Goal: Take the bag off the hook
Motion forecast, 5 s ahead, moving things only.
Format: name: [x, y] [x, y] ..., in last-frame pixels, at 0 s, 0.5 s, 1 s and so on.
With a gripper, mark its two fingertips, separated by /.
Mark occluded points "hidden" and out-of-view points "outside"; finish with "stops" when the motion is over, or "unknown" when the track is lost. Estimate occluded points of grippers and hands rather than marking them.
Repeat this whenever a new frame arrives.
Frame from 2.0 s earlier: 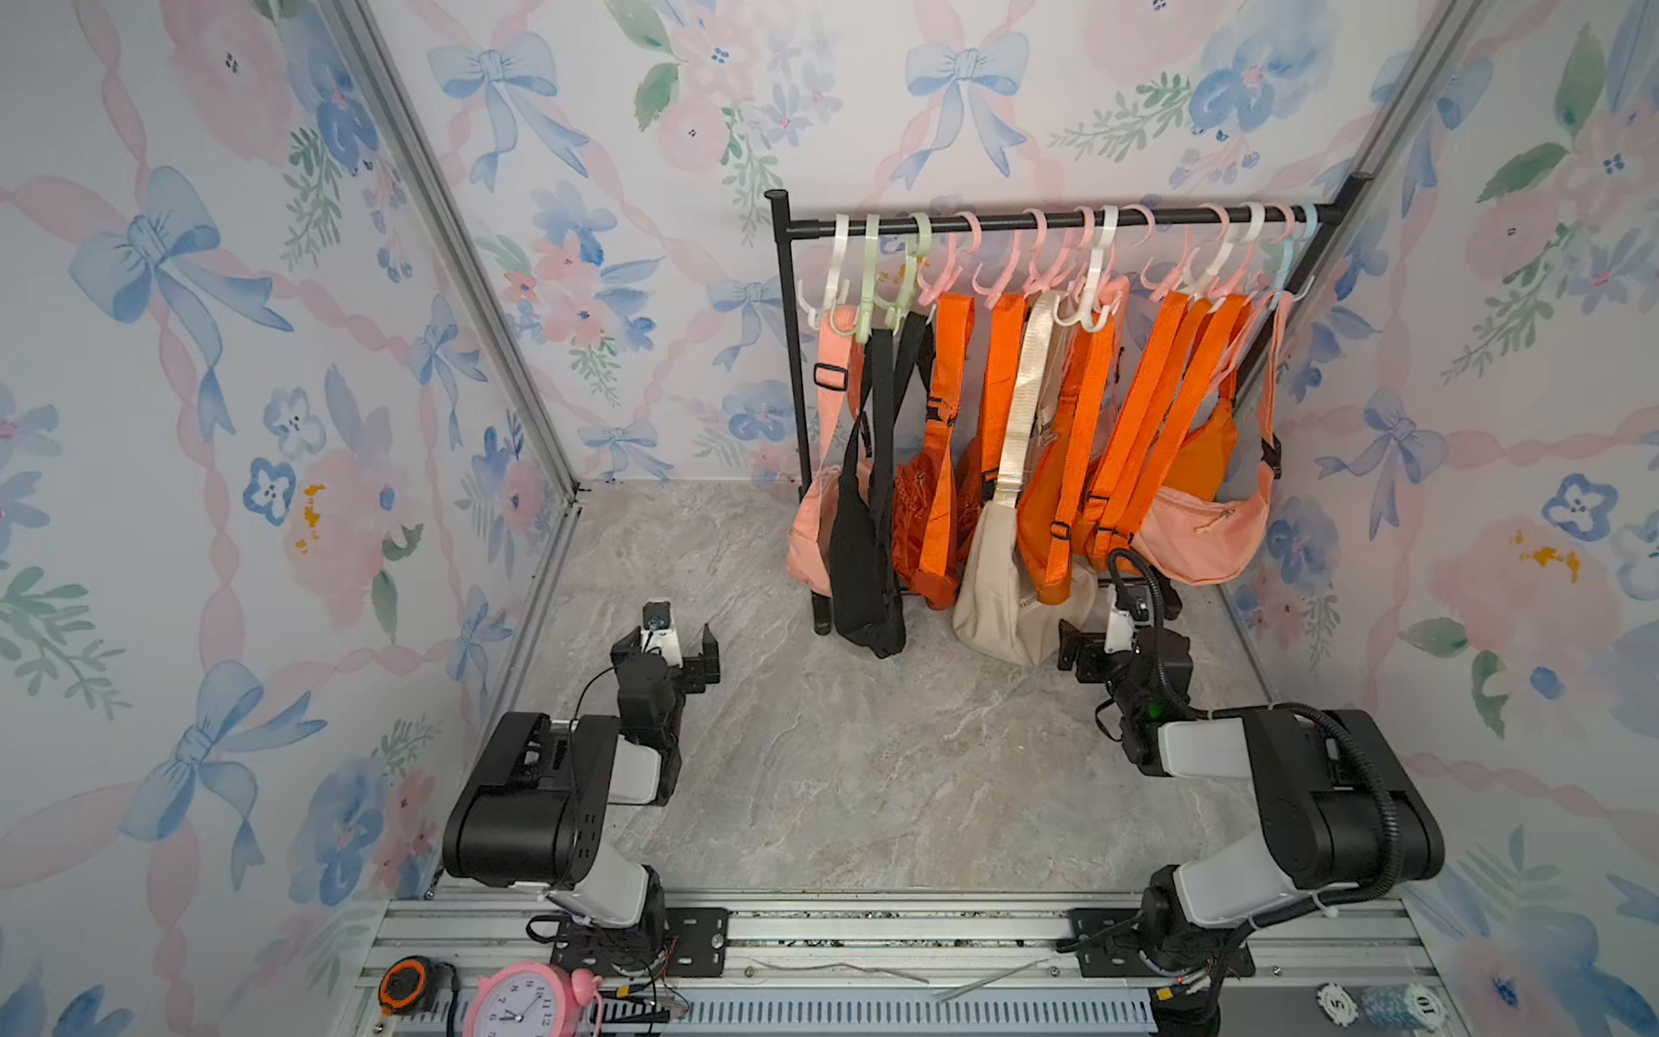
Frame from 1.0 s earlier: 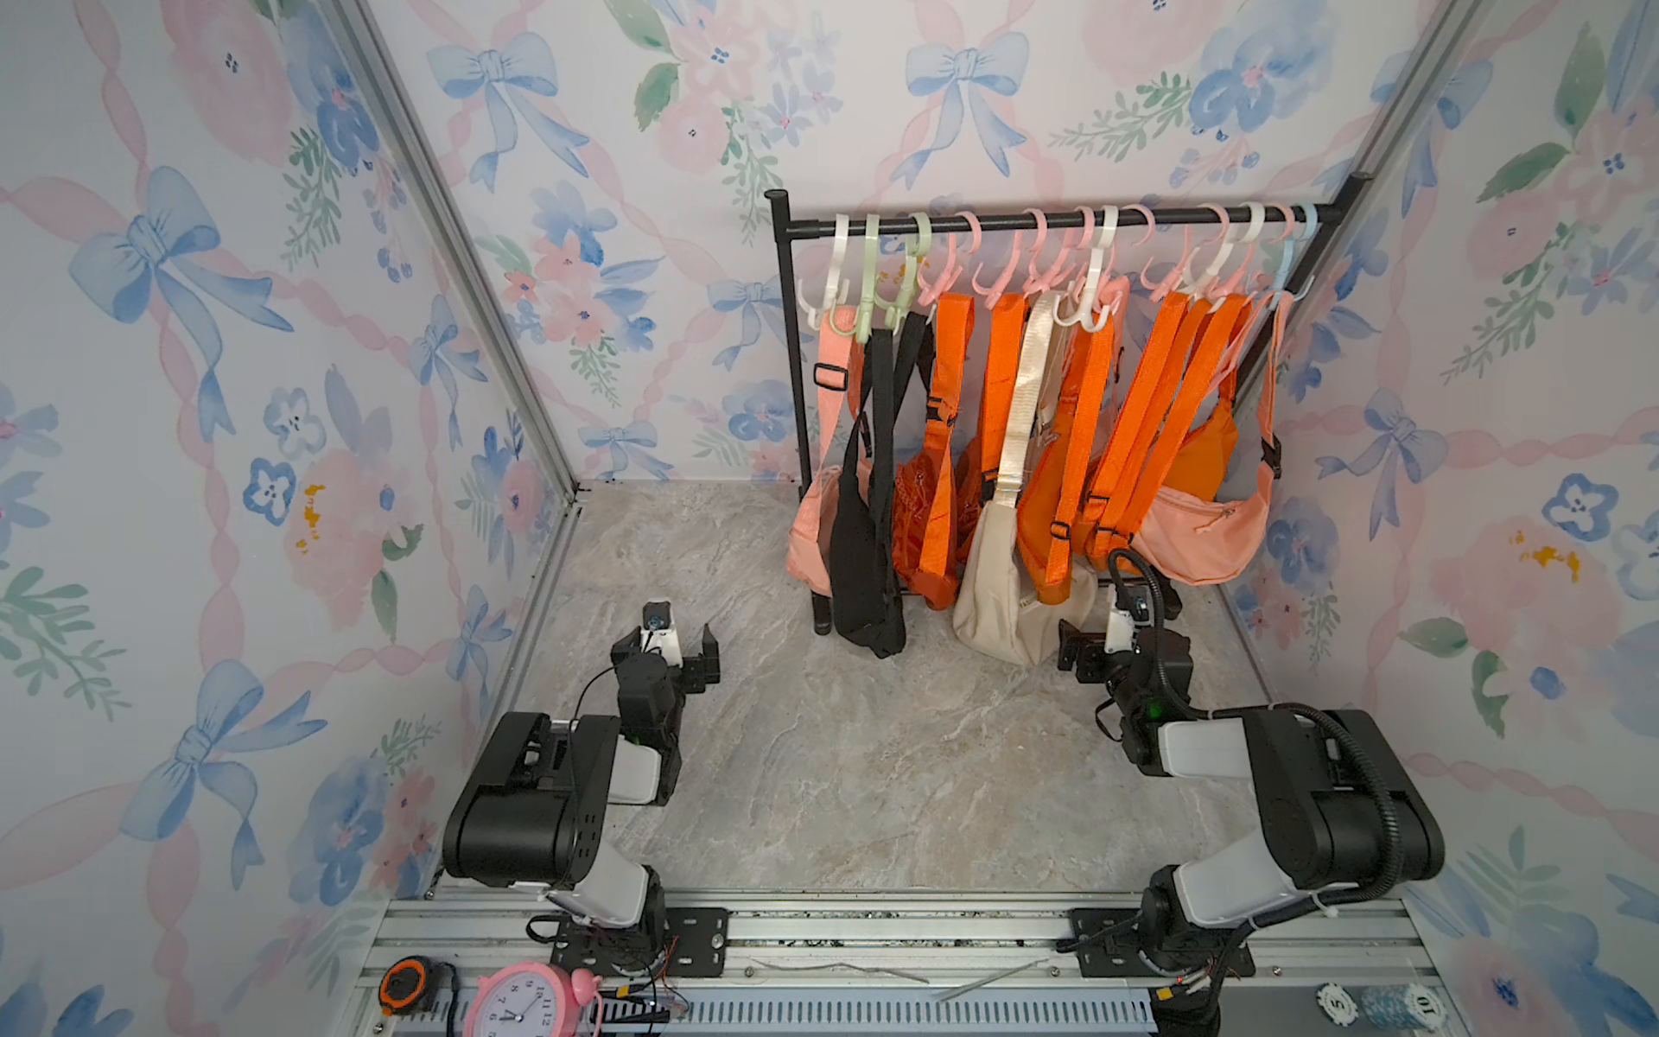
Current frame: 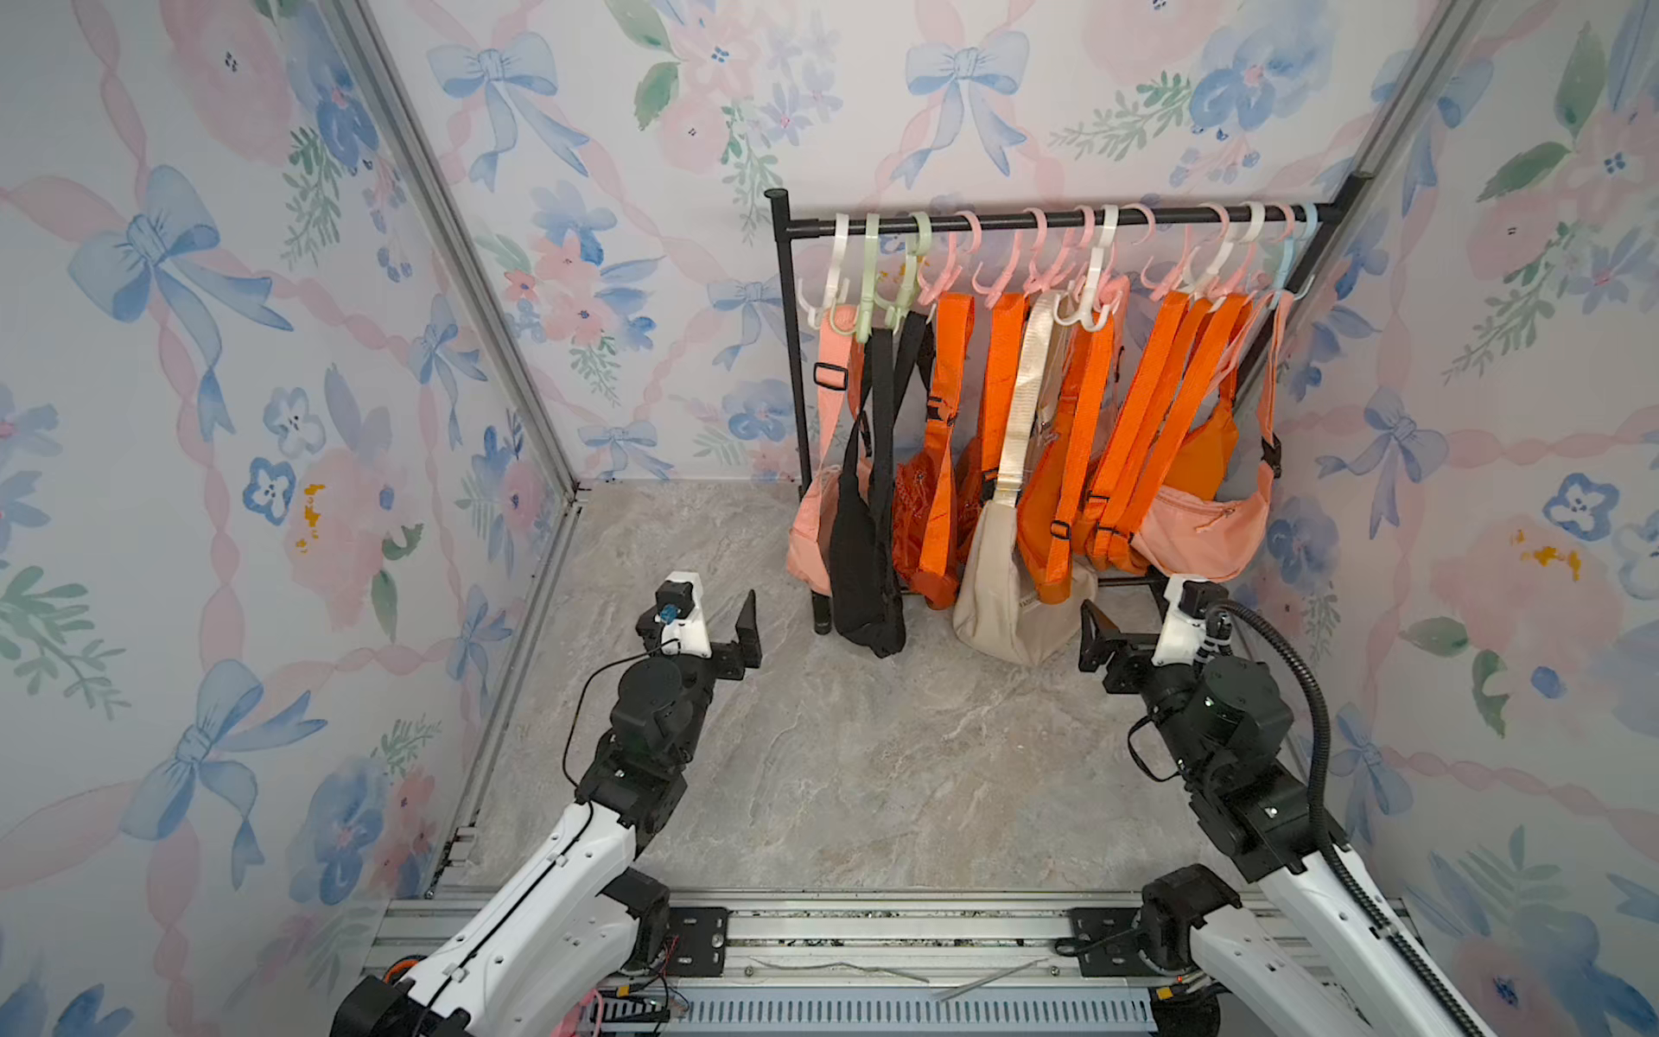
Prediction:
black garment rack: [1042, 389] [1042, 389] [1042, 389] [1042, 389] [1042, 389] [1038, 390] [1027, 391] [949, 397] [879, 399] [864, 396] [858, 398]
pink crescent bag: [1211, 503] [1211, 503] [1211, 503] [1211, 503] [1211, 503] [1207, 503] [1198, 503] [1138, 513] [1073, 521] [1055, 521] [1044, 525]
orange crescent bag: [1164, 456] [1164, 456] [1164, 456] [1164, 456] [1164, 456] [1160, 457] [1151, 459] [1091, 467] [1034, 474] [1018, 474] [1011, 480]
left gripper: [666, 594]/[752, 591] [721, 508]/[791, 511] [736, 467]/[796, 472] [764, 445]/[810, 452] [786, 436]/[818, 445] [795, 436]/[815, 444] [788, 438]/[806, 446] [718, 443]/[736, 449] [653, 443]/[671, 449] [640, 430]/[660, 436] [628, 440]/[657, 450]
right gripper: [1086, 601]/[1177, 601] [1050, 648]/[1128, 635] [1013, 671]/[1083, 656] [997, 667]/[1066, 652] [993, 665]/[1062, 651] [993, 666]/[1060, 651] [993, 666]/[1060, 651] [988, 666]/[1055, 651] [975, 671]/[1040, 653] [965, 664]/[1030, 648] [971, 656]/[1039, 637]

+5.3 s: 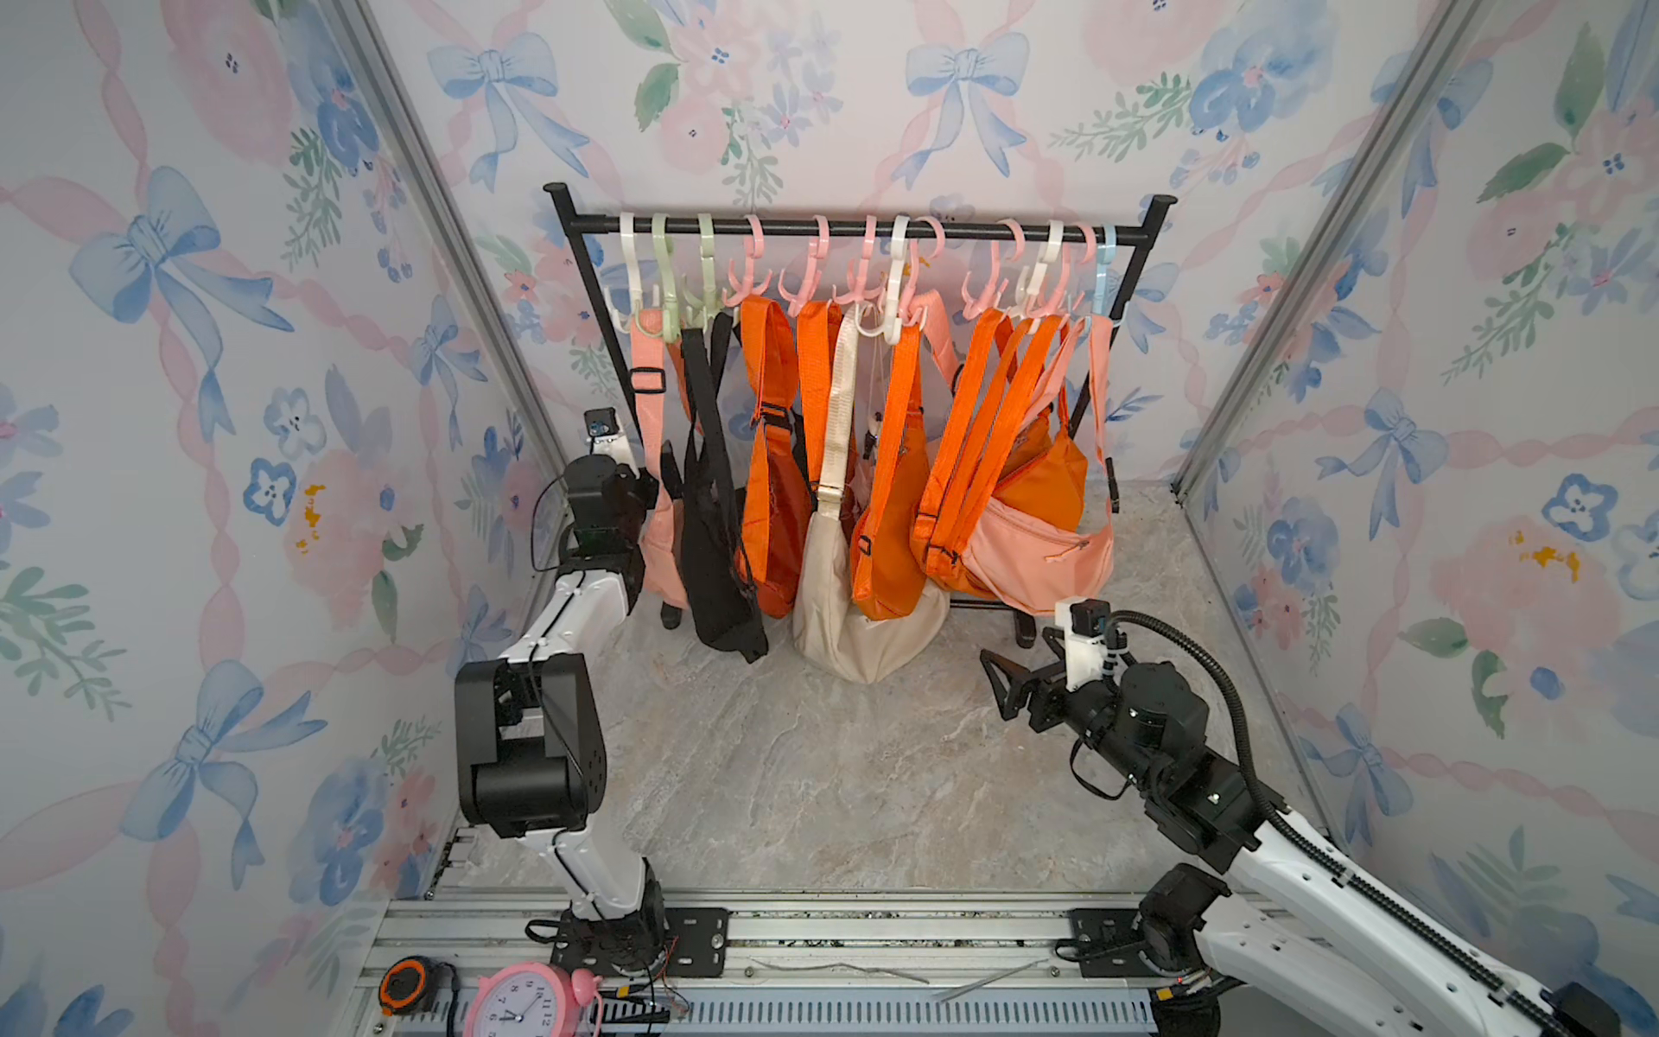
left gripper: [622, 454]/[658, 467] [611, 495]/[675, 494] [724, 533]/[782, 543] [836, 571]/[889, 591] [936, 592]/[985, 620] [975, 521]/[1020, 542] [1011, 451]/[1050, 467] [1023, 444]/[1062, 460] [1035, 437]/[1073, 454] stops
right gripper: [980, 651]/[1050, 630] [1005, 636]/[1077, 613] [1036, 620]/[1106, 606] [1067, 604]/[1135, 599] [1090, 578]/[1154, 581] [1081, 520]/[1138, 524] [1073, 461]/[1123, 467] [1100, 448]/[1136, 453] [1127, 434]/[1150, 440] [1151, 423]/[1162, 428] [1155, 423]/[1164, 429]

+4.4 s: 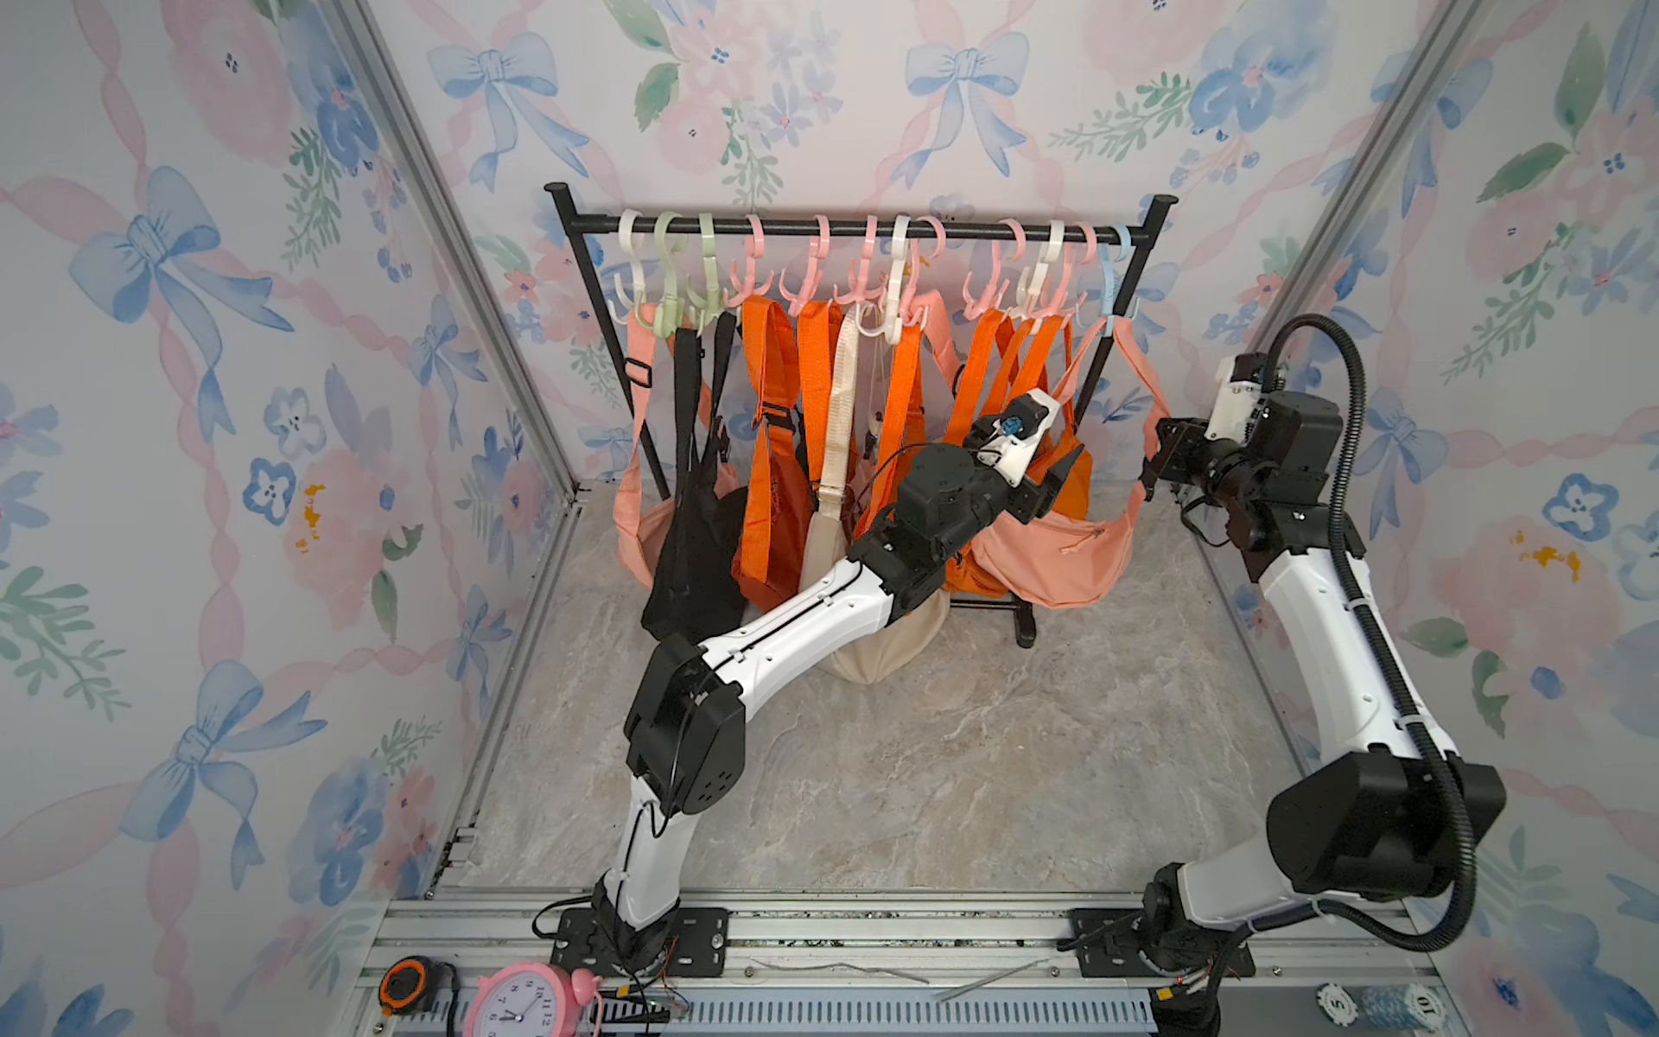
pink crescent bag: [1065, 516] [1069, 515] [1072, 514] [1075, 515] [1075, 509] [1069, 499] [1064, 489] [1089, 573] [1121, 681] [1138, 764] [1116, 776]
left gripper: [1045, 430]/[1083, 449] [1038, 427]/[1073, 443] [1030, 423]/[1062, 437] [1045, 411]/[1066, 417] [1055, 401]/[1069, 407] [1058, 393]/[1071, 399] [1058, 385]/[1071, 390] [1064, 473]/[1077, 479] [1072, 584]/[1085, 592] [1089, 681]/[1099, 690] [1067, 685]/[1078, 693]
right gripper: [1151, 423]/[1161, 428] [1154, 423]/[1164, 429] [1158, 423]/[1166, 430] [1157, 424]/[1164, 431] [1144, 422]/[1153, 429] [1134, 414]/[1145, 419] [1144, 404]/[1156, 409] [1195, 488]/[1208, 491] [1257, 595]/[1270, 595] [1279, 686]/[1294, 686] [1237, 691]/[1253, 689]

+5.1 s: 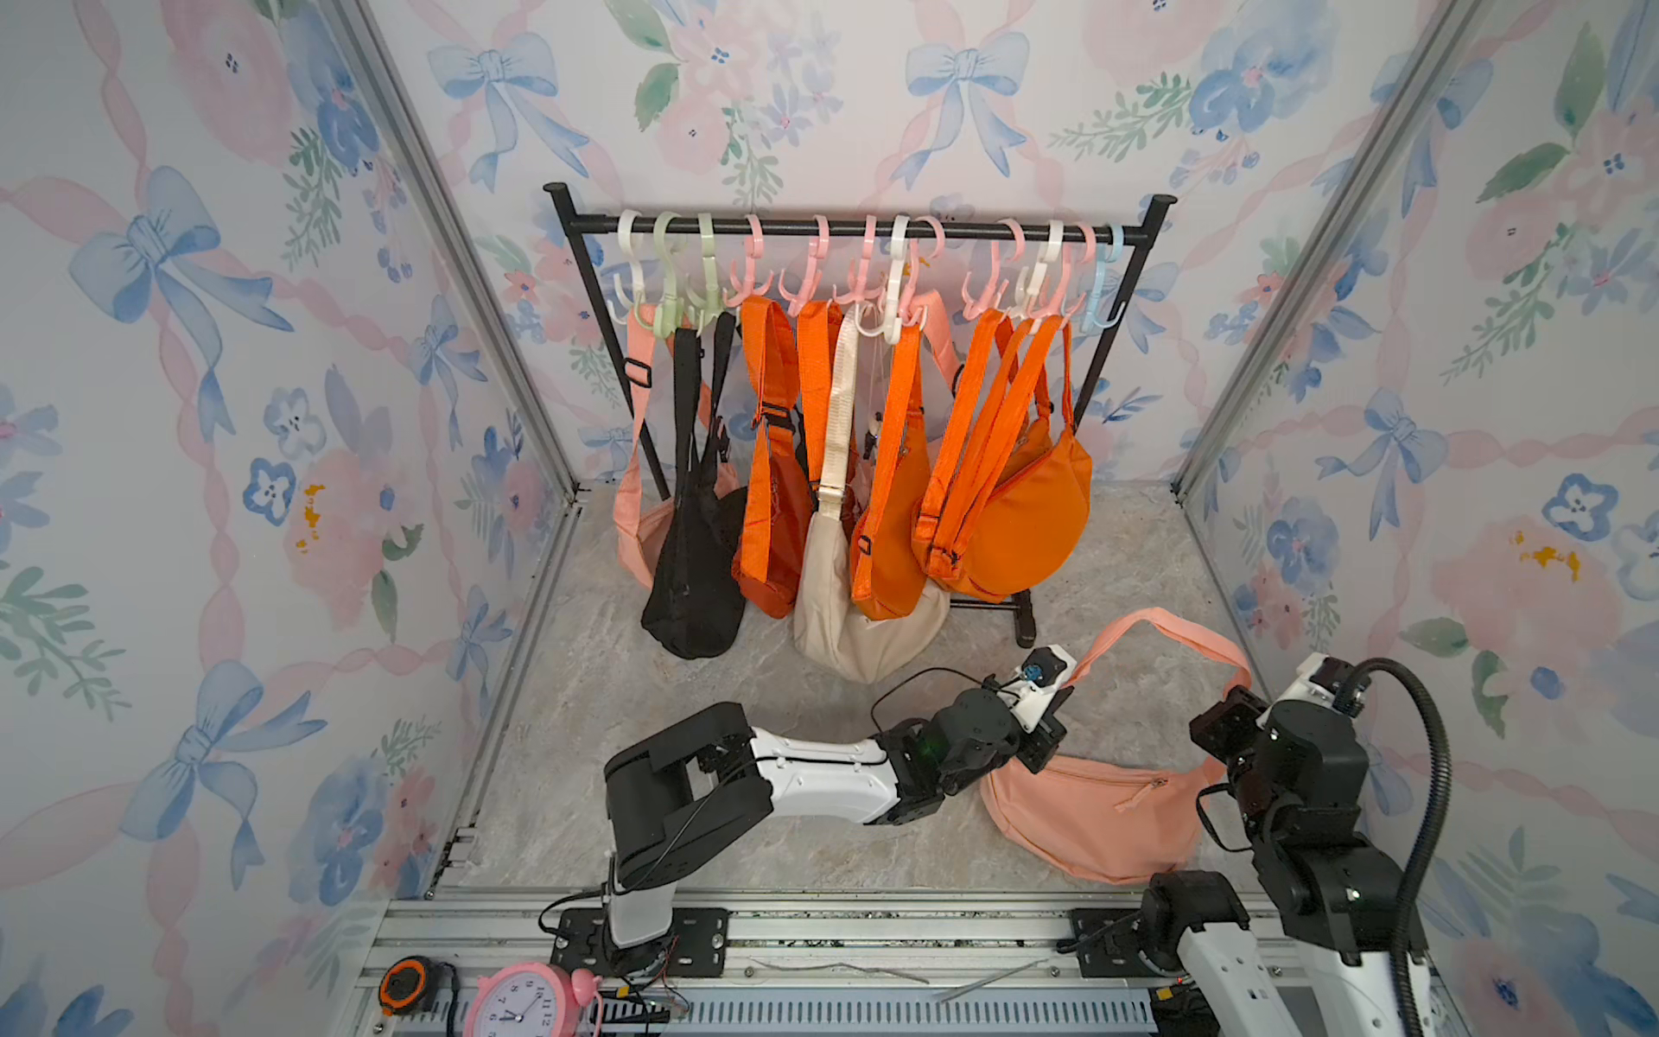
pink crescent bag: [1112, 778] [1099, 754] [1095, 743] stops
left gripper: [1063, 684]/[1073, 692] [1055, 666]/[1065, 674] [1049, 658]/[1071, 671] [1041, 639]/[1073, 657] [1012, 581]/[1050, 598] [993, 530]/[1032, 544] [988, 491]/[1026, 504] [988, 484]/[1021, 497] [989, 480]/[1021, 494] stops
right gripper: [1229, 690]/[1244, 687] [1187, 643]/[1203, 640] [1160, 640]/[1187, 627] [1136, 629]/[1173, 612] [1113, 585]/[1157, 590] [1080, 572]/[1137, 583] [1060, 570]/[1125, 581] [1059, 568]/[1124, 578] [1053, 555]/[1118, 565] stops

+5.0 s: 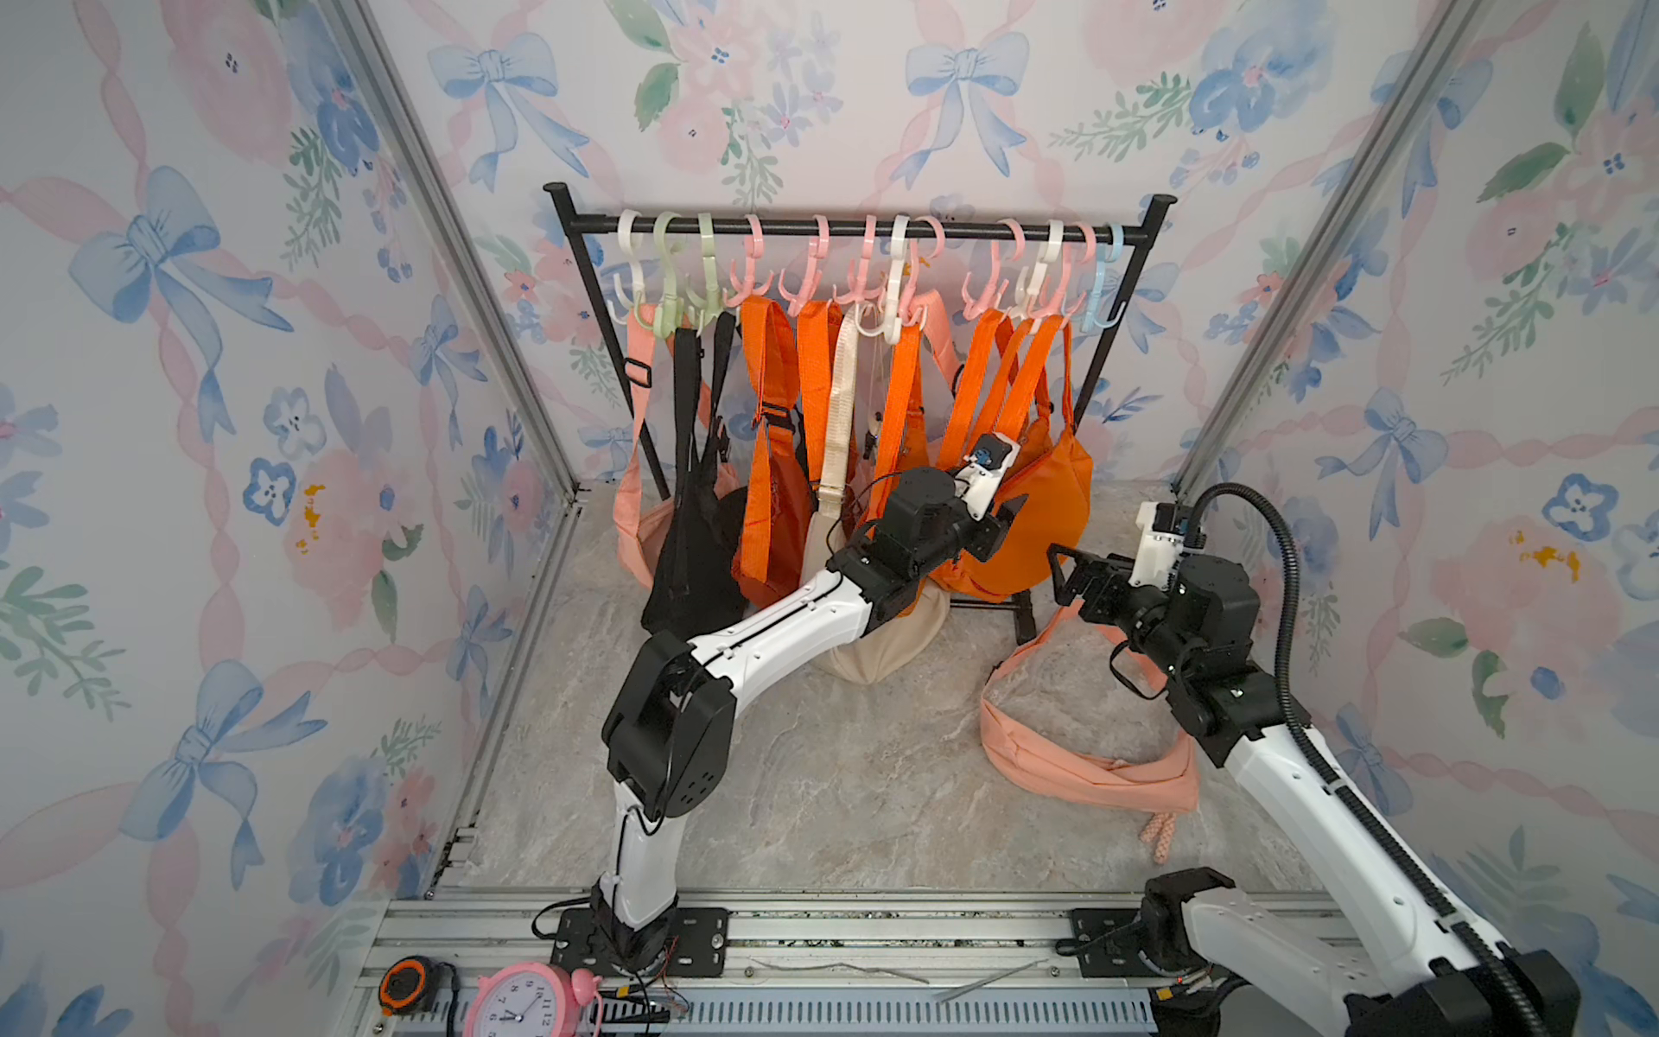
left gripper: [1001, 477]/[1029, 493] [993, 482]/[1016, 495] [990, 481]/[1008, 492] [984, 474]/[1000, 485] [977, 472]/[992, 482] [969, 475]/[984, 486] [963, 469]/[979, 480] [962, 468]/[977, 478] [966, 444]/[981, 452] [973, 419]/[989, 427] [975, 419]/[990, 427]
right gripper: [1047, 544]/[1115, 555] [1055, 542]/[1120, 552] [1055, 539]/[1120, 547] [1060, 515]/[1123, 522] [1069, 456]/[1126, 461] [1066, 396]/[1115, 400] [1057, 363]/[1098, 366] [1051, 363]/[1075, 367] [1050, 367]/[1066, 370] [1075, 358]/[1088, 362] [1139, 366]/[1152, 371]

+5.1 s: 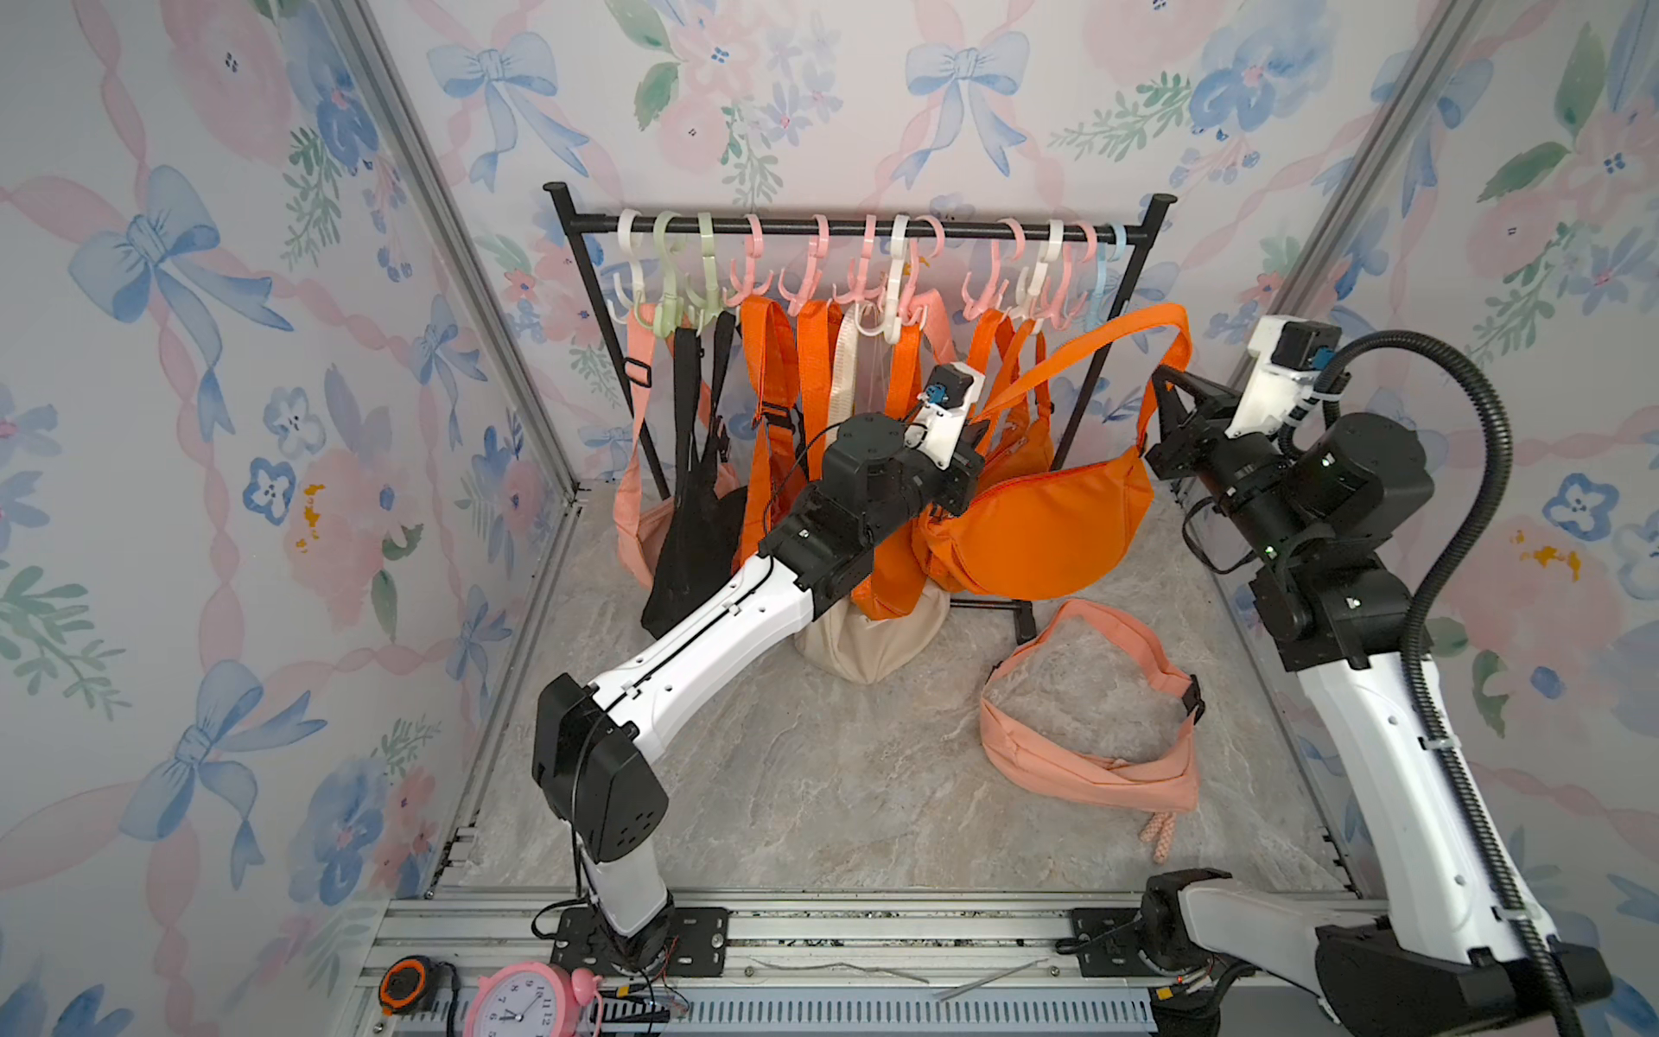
orange crescent bag: [1050, 495] [1104, 594] [1156, 697] [1141, 728] [1112, 734] [1099, 731] [1094, 726] stops
left gripper: [975, 420]/[990, 428] [1050, 493]/[1063, 500] [1094, 594]/[1107, 604] [1091, 599]/[1104, 607] [1055, 594]/[1068, 601] [1047, 596]/[1060, 604] [1047, 604]/[1063, 614] [1027, 597]/[1057, 611] [1010, 561]/[1046, 578] [997, 506]/[1031, 525] [983, 452]/[1016, 472]
right gripper: [1154, 368]/[1166, 373] [1211, 493]/[1224, 495] [1296, 617]/[1309, 617] [1242, 638]/[1257, 640] [1218, 625]/[1234, 625] [1195, 620]/[1211, 620] [1185, 622]/[1205, 617] [1148, 615]/[1179, 600] [1104, 607]/[1146, 591] [1056, 598]/[1108, 588] [1008, 590]/[1070, 584]

